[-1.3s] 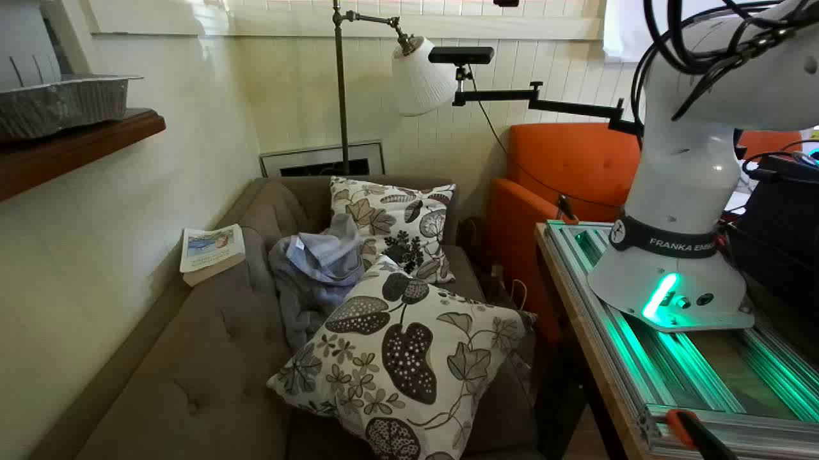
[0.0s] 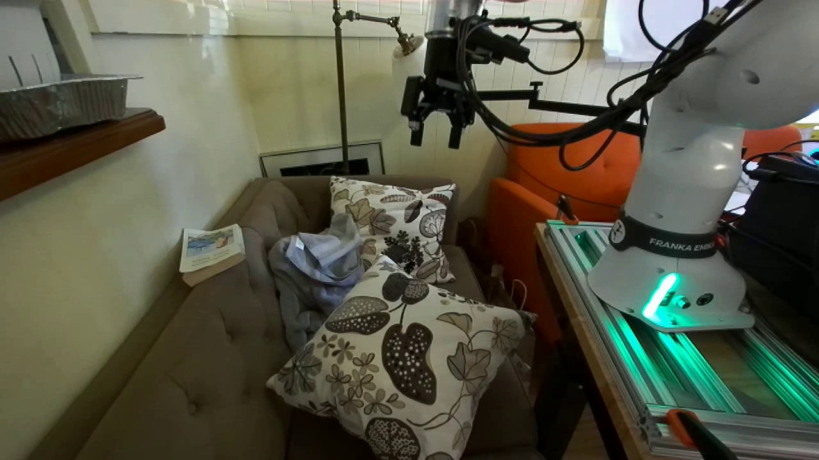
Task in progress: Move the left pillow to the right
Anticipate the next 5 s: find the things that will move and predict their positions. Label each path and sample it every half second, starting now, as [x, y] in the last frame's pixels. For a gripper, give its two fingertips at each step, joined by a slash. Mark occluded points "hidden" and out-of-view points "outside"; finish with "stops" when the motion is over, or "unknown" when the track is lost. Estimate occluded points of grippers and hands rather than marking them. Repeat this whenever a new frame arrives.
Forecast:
floral patterned pillow: [403, 360] [403, 360] [403, 360] [403, 360] [403, 360] [403, 360] [403, 360] [403, 360] [403, 360] [400, 357] [383, 326]
gripper: [451, 147]/[417, 146] [446, 159]/[411, 158] [428, 190]/[394, 185] [405, 214]/[372, 207] [401, 226]/[369, 220] [401, 249]/[371, 247] [404, 257]/[375, 258] [389, 261]/[360, 261] [390, 273]/[374, 274] [380, 269]/[377, 270] [353, 234]/[350, 234]

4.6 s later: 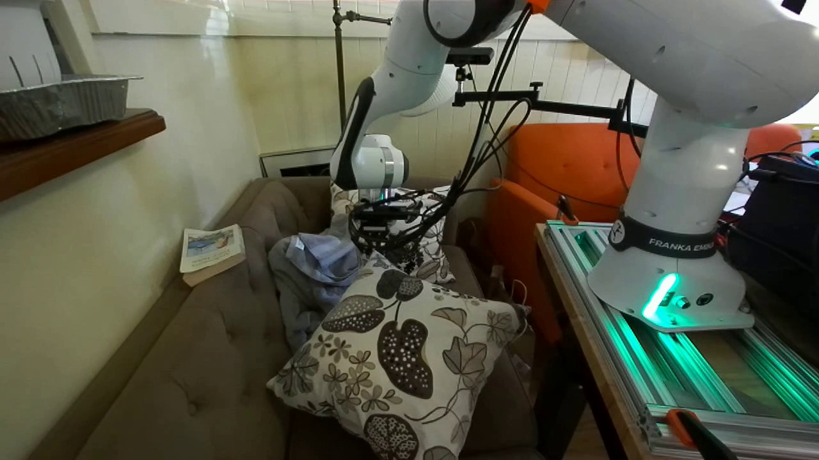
floral patterned pillow: [399, 356] [378, 313] [357, 255] [344, 226] [344, 214] [337, 193] [326, 177] [320, 176] stops
gripper: [376, 266]/[373, 266] [349, 223]/[346, 223] [331, 159]/[328, 158] [323, 134]/[320, 133] [325, 128]/[323, 127] [331, 103]/[329, 103] [308, 81]/[305, 80] [295, 77]/[292, 76] [297, 57]/[280, 47] [289, 78]/[259, 63] [279, 102]/[246, 94]

